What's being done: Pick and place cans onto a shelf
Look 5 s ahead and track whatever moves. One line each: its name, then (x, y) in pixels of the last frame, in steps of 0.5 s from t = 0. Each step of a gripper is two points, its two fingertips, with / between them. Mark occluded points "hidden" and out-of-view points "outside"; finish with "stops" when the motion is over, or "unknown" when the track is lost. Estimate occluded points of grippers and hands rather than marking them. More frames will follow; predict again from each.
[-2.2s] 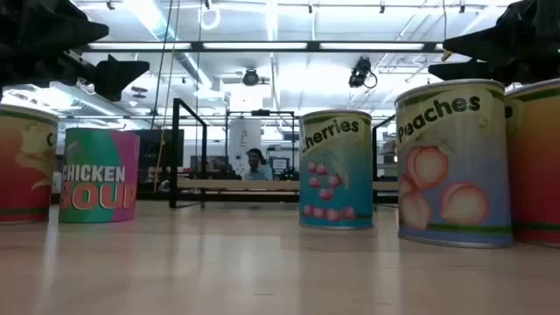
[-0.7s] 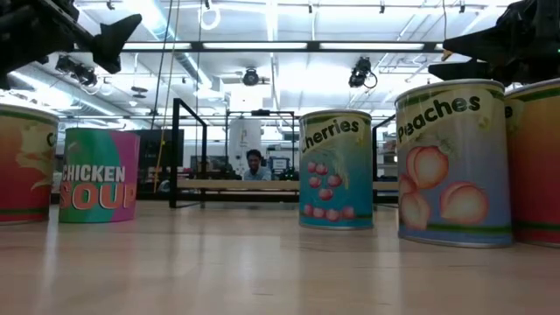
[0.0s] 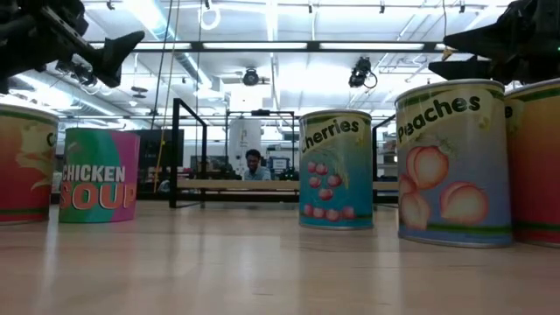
robot's left gripper: (144, 38)/outside (162, 55)/(128, 9) (187, 69)/(162, 29) (243, 83)/(232, 50) (275, 98)/(272, 78) (282, 145)/(284, 124) (289, 179)/(289, 174) (284, 181)/(288, 176) (285, 180)/(292, 174) (281, 186)/(279, 174) (277, 189)/(274, 178)
robot's right gripper: (440, 43)/(427, 67) (450, 7)/(432, 40) (450, 13)/(427, 49) (451, 39)/(423, 69) (457, 23)/(425, 48) (449, 24)/(423, 44) (452, 22)/(425, 38) stops

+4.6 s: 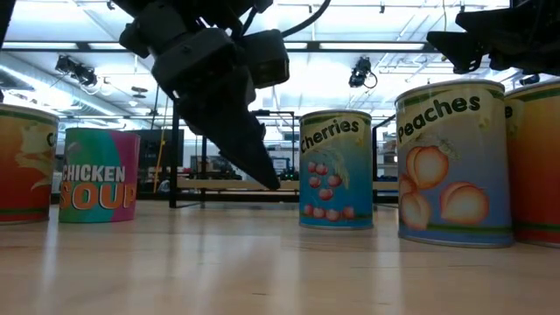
blue cherries can: (336, 170) (336, 170) (337, 170) (338, 170) (338, 170) (338, 151) (338, 117) (349, 139) (349, 157) stops
robot's left gripper: (277, 189)/(271, 177) (281, 186)/(277, 177) (325, 154)/(327, 142) (336, 142)/(340, 124) (339, 148)/(346, 133) (333, 119)/(341, 106) (336, 103)/(346, 95) (350, 131)/(359, 125) (349, 139)/(359, 135) (348, 138)/(358, 134) (351, 126)/(360, 124)
robot's right gripper: (452, 21)/(425, 37) (452, 21)/(425, 37) (452, 20)/(425, 36) (452, 20)/(425, 36) (452, 20)/(425, 36) (445, 27)/(422, 43) (440, 25)/(419, 42) (435, 31)/(417, 46) stops

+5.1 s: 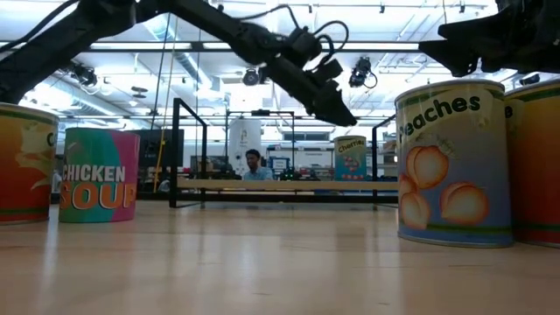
robot's left gripper: (348, 123)/(356, 121) (319, 143)/(324, 147) (327, 146)/(334, 149) (335, 145)/(340, 147) (330, 142)/(334, 144) (334, 88)/(333, 85) (312, 129)/(308, 128) (289, 98)/(285, 96) (271, 52)/(269, 47) (265, 40)/(263, 29) (262, 46)/(259, 34)
robot's right gripper: (435, 33)/(417, 47) (435, 30)/(417, 45) (435, 28)/(417, 44) (435, 28)/(417, 43) (435, 30)/(417, 45) (424, 42)/(403, 58) (398, 84)/(382, 93) (412, 107)/(394, 116) (415, 131)/(397, 133) (448, 154)/(430, 153) (452, 162)/(432, 161)

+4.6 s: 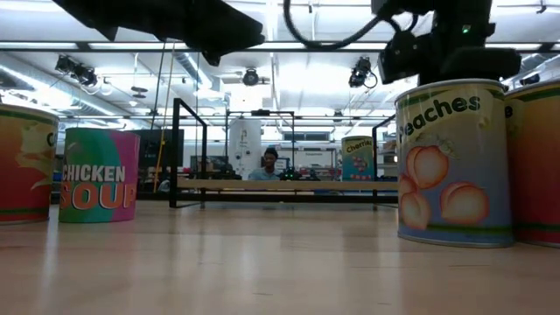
green oranges can: hidden hidden hidden (349, 136) (359, 144) (368, 152) stops
robot's left gripper: (264, 39)/(262, 28) (262, 45)/(259, 34) (262, 39)/(259, 27) (260, 49)/(257, 38) (259, 51)/(257, 40) (260, 50)/(257, 39) (260, 50)/(257, 38) (254, 64)/(251, 54) stops
robot's right gripper: (452, 157)/(433, 157) (435, 148)/(418, 150) (355, 99)/(356, 104) (343, 130)/(349, 132) (357, 145)/(363, 146) (361, 147)/(368, 145) (349, 118)/(356, 117) (369, 93)/(355, 100) (469, 48)/(419, 77) outside/(464, 80) outside/(493, 82)

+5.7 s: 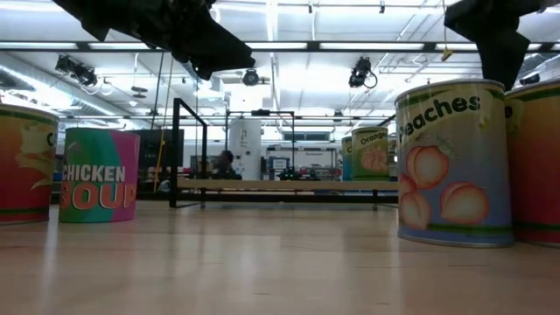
red pineapple can: (551, 163) (550, 163) (542, 161) (519, 146) (444, 144) (370, 143) (312, 142) (317, 146) (323, 149) (325, 153) (326, 157)
robot's right gripper: outside/(494, 108) outside/(487, 123) outside/(494, 151) (538, 118)/(468, 126) (375, 108)/(353, 109) (321, 104)/(316, 106) (316, 138)/(314, 138) (325, 143)/(324, 144) (326, 144)/(326, 145) (327, 150)/(327, 151) (328, 155)/(328, 156)

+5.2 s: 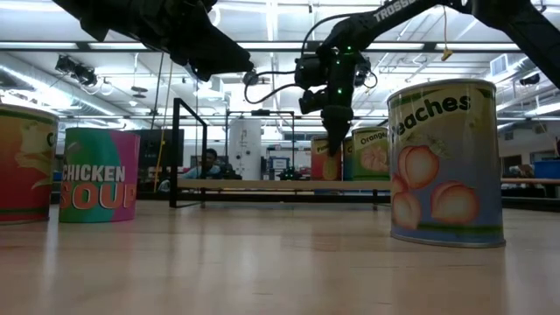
lavender peaches can: (445, 164) (445, 164) (445, 164) (445, 164) (445, 164) (445, 164) (445, 164) (445, 164) (464, 164) (473, 163) (469, 163)
robot's left gripper: (253, 68)/(250, 59) (253, 68)/(250, 59) (253, 68)/(250, 59) (251, 71)/(248, 62) (248, 77)/(246, 67) (250, 75)/(247, 65) (249, 75)/(247, 66) (249, 77)/(246, 68) stops
robot's right gripper: (331, 156)/(330, 155) (336, 156)/(334, 156) (333, 136)/(332, 138) (331, 106)/(324, 114) (347, 69)/(327, 83) (371, 62)/(353, 91) (351, 64)/(342, 107) (369, 115)/(376, 132) (427, 130)/(436, 143) (488, 151)/(472, 159) (451, 111)/(424, 128)

